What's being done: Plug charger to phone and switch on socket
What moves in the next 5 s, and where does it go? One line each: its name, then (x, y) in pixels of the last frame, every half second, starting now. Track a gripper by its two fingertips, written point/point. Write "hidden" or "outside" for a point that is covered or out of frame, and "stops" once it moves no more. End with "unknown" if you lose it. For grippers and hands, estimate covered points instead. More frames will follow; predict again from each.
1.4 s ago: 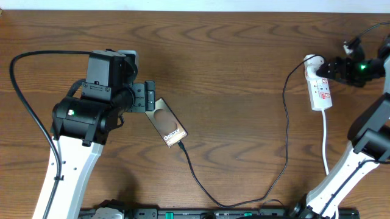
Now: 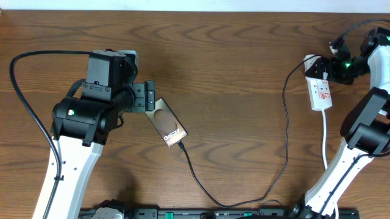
robot's left gripper: (122, 88)/(153, 90) (122, 88)/(153, 90) (122, 88)/(153, 90) (122, 88)/(153, 90) (122, 88)/(153, 90) (122, 88)/(153, 90) (122, 88)/(153, 90) (122, 88)/(153, 90) (122, 88)/(153, 90) (119, 91)/(150, 93) (110, 84)/(143, 85)
robot's right gripper: (307, 74)/(328, 78) (306, 75)/(326, 80) (304, 74)/(324, 79) (303, 74)/(324, 81) (311, 74)/(336, 85) (331, 53)/(361, 67) (361, 32)/outside (365, 31)/outside stops

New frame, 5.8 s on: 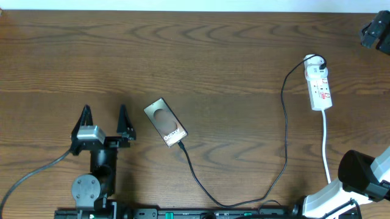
robot's left gripper: (91, 106)/(123, 105) (94, 121)/(123, 118) (100, 126)/(128, 124) stops
robot's right gripper: (365, 31)/outside (365, 31)/outside (365, 31)/outside (365, 31)/outside (364, 31)/outside (365, 31)/outside (365, 31)/outside (352, 24)/outside (314, 75)/(350, 81) (304, 110)/(339, 115) (300, 116)/(335, 119)

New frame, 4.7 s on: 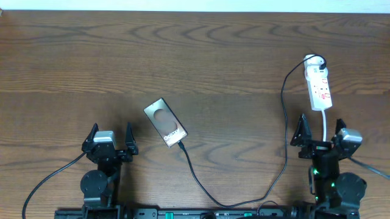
robot's right gripper: (303, 115)/(337, 120) (294, 118)/(328, 120) (300, 120)/(328, 129) (289, 122)/(321, 125) stops

